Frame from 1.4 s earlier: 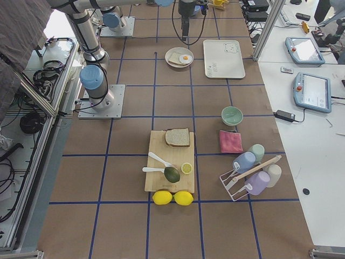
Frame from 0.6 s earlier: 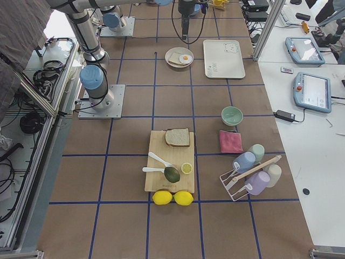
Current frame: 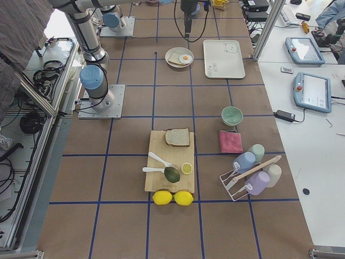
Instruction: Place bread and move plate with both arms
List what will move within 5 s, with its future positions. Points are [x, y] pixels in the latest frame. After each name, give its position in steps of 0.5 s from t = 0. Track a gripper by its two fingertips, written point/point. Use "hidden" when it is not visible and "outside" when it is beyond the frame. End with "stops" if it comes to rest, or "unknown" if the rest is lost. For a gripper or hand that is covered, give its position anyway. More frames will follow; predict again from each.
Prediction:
robot's left gripper: outside outside outside outside [181, 2]/[182, 7] [178, 0]/[178, 7] outside stops
robot's right gripper: [186, 26]/[187, 37] [187, 26]/[187, 37] [189, 37]/[189, 48] [192, 68]/[192, 80] [188, 105]/[190, 120] [184, 127]/[184, 141] [182, 136]/[181, 146] [178, 139]/[178, 145] stops

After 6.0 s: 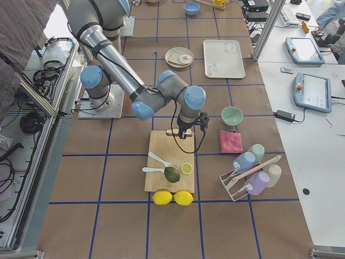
bread slice with brown crust: [179, 133] [182, 95] [184, 58] [184, 48] [182, 51] [181, 53] [180, 54] stops
robot's left gripper: outside outside outside outside outside outside outside outside outside/[182, 1] [181, 13]/[181, 19] [179, 27]/[180, 32]
robot's right gripper: [180, 135]/[180, 136] [187, 97]/[187, 97] [187, 54]/[187, 55] [183, 50]/[183, 50] [179, 53]/[179, 53] [178, 53]/[178, 53] [183, 51]/[182, 55] [194, 42]/[192, 54] [192, 26]/[192, 37] [188, 28]/[191, 39] [191, 28]/[194, 39]

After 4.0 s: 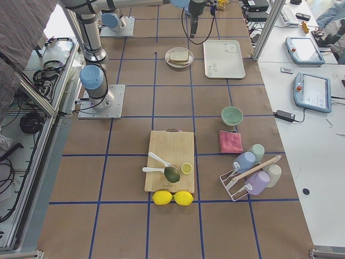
bread slice with brown crust: [180, 56] [180, 56] [180, 56] [180, 56] [180, 56] [180, 56] [180, 55] [183, 54] [186, 52] [191, 49] [202, 49]
round cream plate with bread and egg: [179, 57] [179, 57] [179, 57] [179, 57] [179, 57] [179, 57] [180, 57] [182, 55] [185, 53] [190, 50] [202, 50]
robot's left gripper: outside/[182, 1] [181, 13]/[181, 19] [179, 27]/[180, 32] [178, 37]/[178, 42] [178, 43]/[178, 48] [178, 46]/[179, 51] [179, 49]/[179, 50] [182, 47]/[182, 48] [183, 44]/[183, 44] [187, 40]/[187, 40] [199, 35]/[199, 35]
robot's right gripper: [192, 26]/[192, 37] [188, 28]/[191, 39] [191, 28]/[194, 39] [191, 28]/[194, 39] [192, 31]/[195, 41] stops

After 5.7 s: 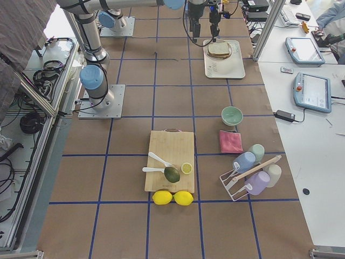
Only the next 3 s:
bread slice with brown crust: [218, 49] [221, 52] [222, 55] stops
round cream plate with bread and egg: [218, 50] [220, 53] [222, 56] stops
robot's left gripper: [214, 41]/[214, 42] [218, 46]/[218, 46] [218, 48]/[219, 48] [216, 43]/[219, 46] [210, 24]/[213, 28] [200, 6]/[203, 11] outside/[192, 4]

